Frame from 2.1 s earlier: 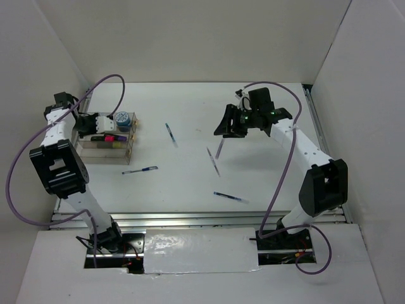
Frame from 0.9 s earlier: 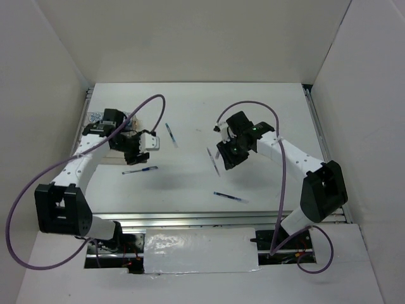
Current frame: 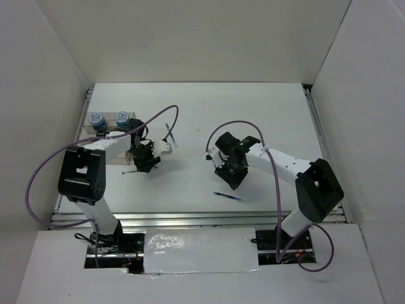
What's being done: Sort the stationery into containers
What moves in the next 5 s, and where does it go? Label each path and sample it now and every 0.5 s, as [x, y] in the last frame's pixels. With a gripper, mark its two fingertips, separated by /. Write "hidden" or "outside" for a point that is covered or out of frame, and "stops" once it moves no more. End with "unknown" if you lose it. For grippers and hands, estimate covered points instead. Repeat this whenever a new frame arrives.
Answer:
clear ballpoint pen with blue cap: [140, 170] [145, 169] [150, 166] [132, 153] [109, 143] hidden hidden hidden [105, 155] stops
dark blue gel pen: [231, 197] [231, 197] [231, 198] [227, 196] [219, 180] [211, 170] [205, 171] [198, 174] [197, 181] [197, 183] [182, 179]
robot's left gripper: [147, 164]/[149, 172] [149, 168]/[150, 169] [159, 163]/[159, 164] [150, 155]/[150, 156] [104, 138]/[104, 139] [106, 139]/[105, 149] [124, 131]/[124, 144] [171, 159]/[167, 170] [190, 167]/[185, 177] [188, 173]/[187, 175] [176, 175]/[175, 176]
robot's right gripper: [233, 189]/[237, 183] [232, 195]/[235, 190] [231, 202]/[233, 197] [233, 198]/[233, 198] [221, 182]/[221, 182] [211, 160]/[211, 160] [205, 169]/[205, 169] [200, 178]/[200, 178] [197, 182]/[197, 182] [196, 184]/[196, 184] [196, 164]/[199, 163]

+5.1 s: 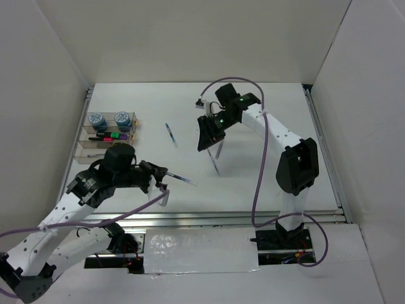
dark blue gel pen: [179, 178] [123, 136] [118, 137] [114, 137] [107, 134] [104, 134] [105, 142] [107, 147] [107, 149] [108, 151] hidden
teal gel pen: [171, 135] [171, 135] hidden hidden hidden [171, 141] [175, 146] [173, 147] [169, 161] [168, 167] [168, 167]
robot's left gripper: [167, 171]/[167, 172] [113, 141]/[114, 143] [105, 143]/[105, 145] [101, 144]/[102, 145] [96, 141]/[97, 142] [91, 139]/[92, 140] [91, 150]/[91, 151] [96, 143]/[96, 145] [94, 135]/[94, 150] [122, 135]/[121, 149] [172, 164]/[169, 171]
robot's right gripper: [198, 150]/[202, 149] [172, 128]/[179, 126] [173, 139]/[180, 135] [172, 143]/[178, 140] [173, 144]/[176, 143] [176, 146]/[177, 145] [187, 160]/[189, 159] [184, 153]/[184, 152] [181, 151]/[181, 151] [191, 166]/[196, 161] [225, 152]/[230, 149]

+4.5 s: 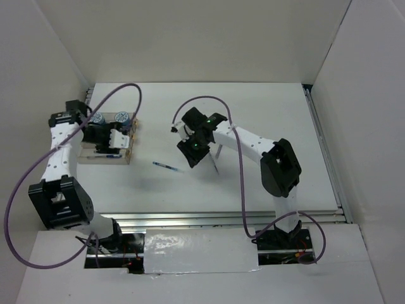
teal gel pen: [168, 167] [168, 167] [168, 167] [168, 164] [170, 160] [170, 160] [170, 161] [163, 157] [139, 142] [117, 148] [104, 151]
slim grey pen: [213, 161] [213, 161] [213, 161] [213, 161] [213, 161] [213, 162] [214, 162] [213, 164] [206, 167] [199, 163] [189, 163]
robot's left gripper: [123, 135]/[121, 149] [172, 164]/[169, 171] [174, 169]/[172, 173] [170, 166]/[168, 172] [171, 146]/[170, 156] [171, 152]/[170, 161] [172, 159]/[171, 165] [170, 165]/[169, 166] [129, 138]/[129, 139] [98, 145]/[98, 146] [102, 135]/[101, 147]
robot's right gripper: [191, 166]/[196, 161] [225, 152]/[230, 149] [228, 155]/[233, 152] [216, 169]/[221, 166] [215, 170]/[220, 168] [212, 166]/[217, 164] [214, 166]/[216, 165] [214, 166]/[215, 166] [209, 173]/[210, 172] [200, 165]/[201, 165] [191, 166]/[192, 165]

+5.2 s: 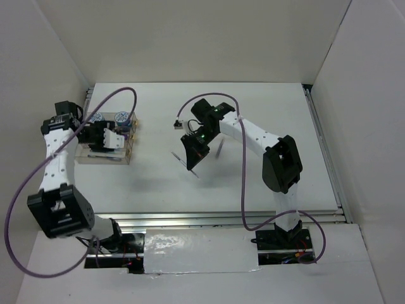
slim grey pen: [185, 164] [181, 170] [180, 173] [182, 169] [176, 161] [155, 143] [125, 141] [106, 151] [106, 154] stops
short lavender pen: [220, 148] [220, 148] [220, 148] [220, 148] [220, 148] [221, 148] [220, 149] [213, 140] [202, 123] [192, 122] [181, 123]
robot's left gripper: [114, 130]/[114, 143] [163, 155]/[159, 168] [177, 164]/[173, 171] [175, 164]/[174, 165] [170, 159]/[170, 161] [147, 141]/[148, 142] [108, 135]/[108, 136] [94, 148]/[94, 149] [95, 129]/[96, 144] [146, 128]/[151, 141] [168, 121]/[172, 128]
robot's right gripper: [188, 169]/[189, 169] [184, 175]/[184, 174] [183, 177]/[183, 177] [185, 169]/[185, 169] [216, 134]/[222, 135] [220, 146]/[226, 147] [222, 148]/[222, 148] [212, 136]/[212, 136] [201, 121]/[201, 121] [193, 115]/[193, 115] [180, 123]/[180, 123]

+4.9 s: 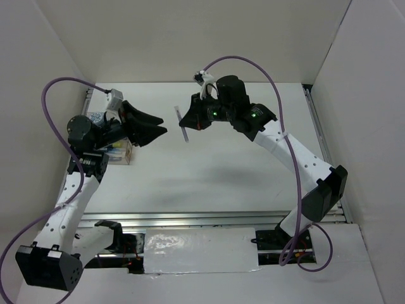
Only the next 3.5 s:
short lavender pen: [182, 124] [180, 119] [179, 118] [173, 121] [141, 122] [104, 134] [101, 147] [101, 154]
robot's left gripper: [164, 120]/[167, 128] [180, 123]/[184, 128] [179, 123]/[184, 127] [179, 129]/[181, 130] [139, 125]/[141, 126] [102, 135]/[102, 138] [103, 148]/[103, 150] [100, 136]/[100, 143]
robot's right gripper: [181, 122]/[181, 122] [178, 115]/[178, 115] [178, 115]/[178, 115] [171, 123]/[180, 121] [194, 136]/[205, 131] [206, 139]/[216, 133] [206, 141]/[216, 136] [206, 142]/[216, 136]

